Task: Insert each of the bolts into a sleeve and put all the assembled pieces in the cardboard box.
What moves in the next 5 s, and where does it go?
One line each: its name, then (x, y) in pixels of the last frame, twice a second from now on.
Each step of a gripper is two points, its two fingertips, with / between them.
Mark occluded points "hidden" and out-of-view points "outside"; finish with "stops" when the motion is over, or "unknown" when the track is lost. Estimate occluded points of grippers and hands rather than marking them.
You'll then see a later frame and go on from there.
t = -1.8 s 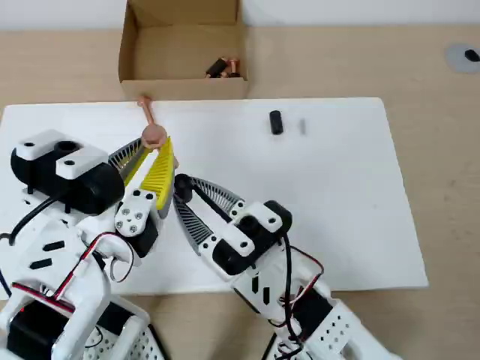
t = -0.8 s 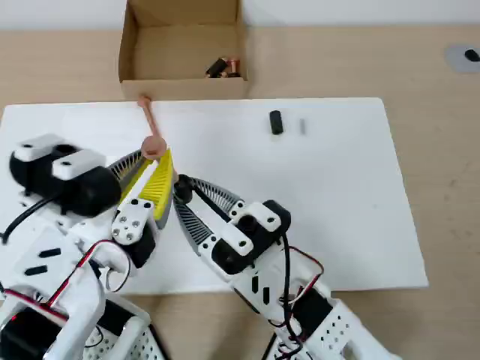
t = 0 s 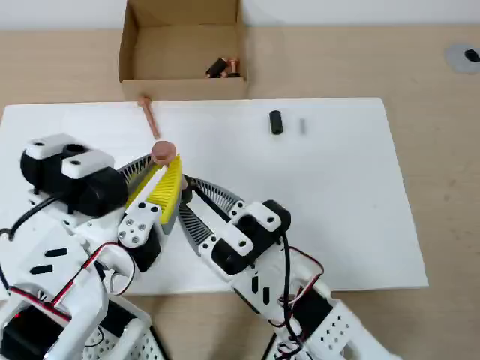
copper bolt: (172, 165) (174, 163) (176, 167) (178, 170) (182, 176) (185, 185) (195, 176) (221, 133) (218, 60) hidden hidden
black sleeve: (183, 188) (183, 188) (183, 189) (183, 189) hidden (185, 190) (196, 183) (223, 160) hidden hidden hidden
left gripper: (157, 154)/(179, 155) (162, 150)/(183, 151) (165, 155)/(185, 156) (167, 158)/(188, 160) (166, 156)/(193, 161) (142, 146)/(175, 148) (119, 137)/(154, 131) (97, 121)/(128, 108) (80, 126)/(109, 118) (83, 134)/(112, 128) (85, 141)/(115, 136)
right gripper: (175, 195)/(189, 178) (175, 195)/(189, 178) (175, 195)/(189, 179) (176, 195)/(189, 178) (177, 196)/(190, 180) (177, 194)/(193, 179) (187, 185)/(204, 170) (213, 145)/(230, 134) (211, 79)/(226, 71) (211, 72)/(226, 66) (211, 67)/(225, 62)

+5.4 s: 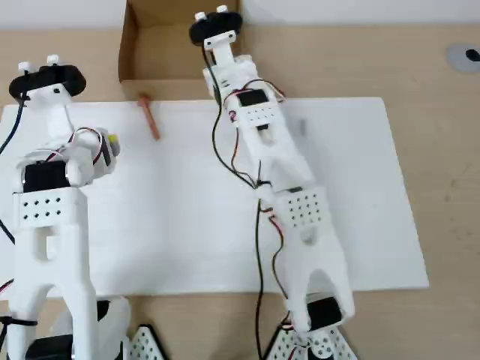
copper bolt: (149, 116) (149, 116) (149, 116) (149, 116) (149, 116) (149, 116) (149, 116) (147, 117) (143, 120) (129, 93) (123, 91)
left gripper: (85, 141)/(115, 136) (85, 141)/(115, 136) (96, 143)/(127, 137) (110, 145)/(142, 137) (124, 148)/(151, 129) (131, 134)/(155, 111) (132, 128)/(155, 106) (133, 122)/(152, 105) (133, 119)/(144, 109) (120, 88)/(130, 81) (116, 83)/(127, 78)
right gripper: (210, 70)/(224, 66) (208, 69)/(232, 62) (212, 64)/(239, 55) (223, 54)/(253, 43) (249, 48)/(290, 30) (255, 103)/(299, 84) (268, 150)/(315, 130) (277, 179)/(324, 159) (278, 180)/(325, 161) stops

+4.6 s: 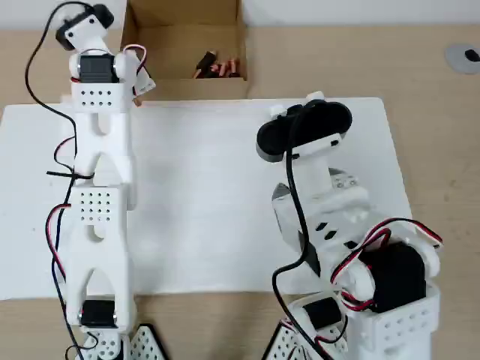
copper bolt: (126, 85) (123, 92) (112, 135) (118, 186) (129, 208) (131, 214) stops
left gripper: (117, 80)/(127, 74) (115, 84)/(127, 79) (106, 124)/(119, 122) (111, 177)/(126, 177) (121, 200)/(136, 200) (119, 201)/(143, 198) (115, 199)/(150, 191) (116, 200)/(151, 192) (114, 201)/(148, 189) (113, 203)/(146, 188) (114, 207)/(145, 195)
right gripper: (278, 184)/(325, 165) (278, 182)/(325, 163) (277, 178)/(325, 159) (276, 178)/(324, 159) (275, 179)/(323, 160) (275, 179)/(323, 160) (275, 180)/(322, 161) (273, 181)/(320, 163) (272, 179)/(318, 161) stops

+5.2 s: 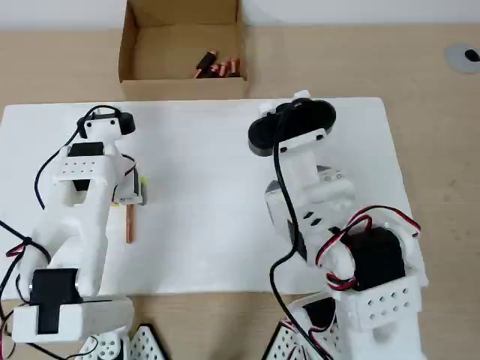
copper bolt: (131, 215) (131, 215) (133, 215) (120, 207) (103, 187) (97, 197) (97, 204) (94, 207) (87, 207) stops
black sleeve: hidden hidden (276, 122) (276, 122) hidden hidden hidden hidden hidden hidden (234, 113)
left gripper: (115, 204)/(143, 194) (119, 203)/(143, 196) (125, 201)/(141, 198) (113, 192)/(126, 190) (94, 172)/(109, 170) (87, 186)/(103, 183) (86, 193)/(103, 190) (82, 196)/(98, 192) (74, 196)/(91, 192) stops
right gripper: (271, 182)/(315, 164) (271, 182)/(315, 164) (276, 183)/(322, 166) (272, 186)/(315, 168) (264, 169)/(305, 153) (267, 139)/(303, 132) (261, 134)/(300, 128) (260, 135)/(300, 127) (263, 141)/(298, 130) (264, 138)/(298, 129) (259, 133)/(294, 126)

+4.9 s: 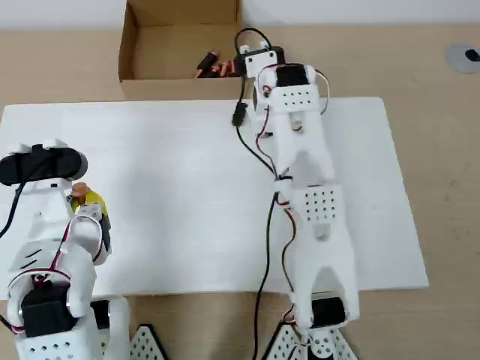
copper bolt: (87, 207) (88, 207) (84, 210) (80, 213) (78, 215) (78, 215) (78, 215) (78, 215) (78, 215) (77, 212) (70, 201)
black sleeve: (239, 114) (215, 108) hidden hidden hidden (216, 112) (219, 122) (229, 146) (223, 154) (223, 154) (220, 142)
left gripper: (74, 196)/(91, 192) (75, 196)/(91, 192) (71, 199)/(87, 195) (66, 203)/(83, 198) (64, 205)/(80, 200) (64, 205)/(80, 200) (64, 205)/(80, 200) (64, 205)/(80, 200) (64, 205)/(80, 200) (62, 202)/(79, 197) (54, 189)/(71, 184)
right gripper: (263, 136)/(298, 128) (244, 122)/(280, 116) (228, 120)/(263, 115) (212, 118)/(246, 113) (207, 118)/(236, 114) (210, 118)/(230, 114) (212, 125)/(227, 121) (221, 145)/(236, 140) (215, 154)/(230, 148) (215, 154)/(230, 149) (213, 143)/(228, 138)

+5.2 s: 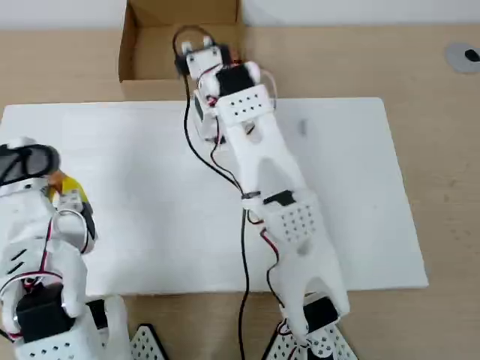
copper bolt: (66, 195) (53, 176) (89, 176) (103, 178) (143, 175) (164, 175) (173, 166) (178, 163) (185, 181) (189, 180) (197, 186)
black sleeve: (218, 133) (176, 113) hidden (189, 197) (181, 200) (182, 200) (182, 200) (182, 200) hidden (183, 201) (182, 201)
left gripper: (49, 182)/(66, 176) (33, 163)/(50, 156) (67, 165)/(85, 158) (79, 166)/(101, 159) (122, 157)/(147, 155) (149, 157)/(169, 157) (158, 147)/(179, 150) (165, 144)/(185, 148) (166, 166)/(191, 174) (149, 166)/(183, 176) (143, 173)/(179, 186)
right gripper: (211, 136)/(227, 130) (168, 121)/(185, 110) (185, 196)/(201, 182) (181, 203)/(196, 187) (172, 206)/(187, 190) (173, 208)/(188, 190) stops

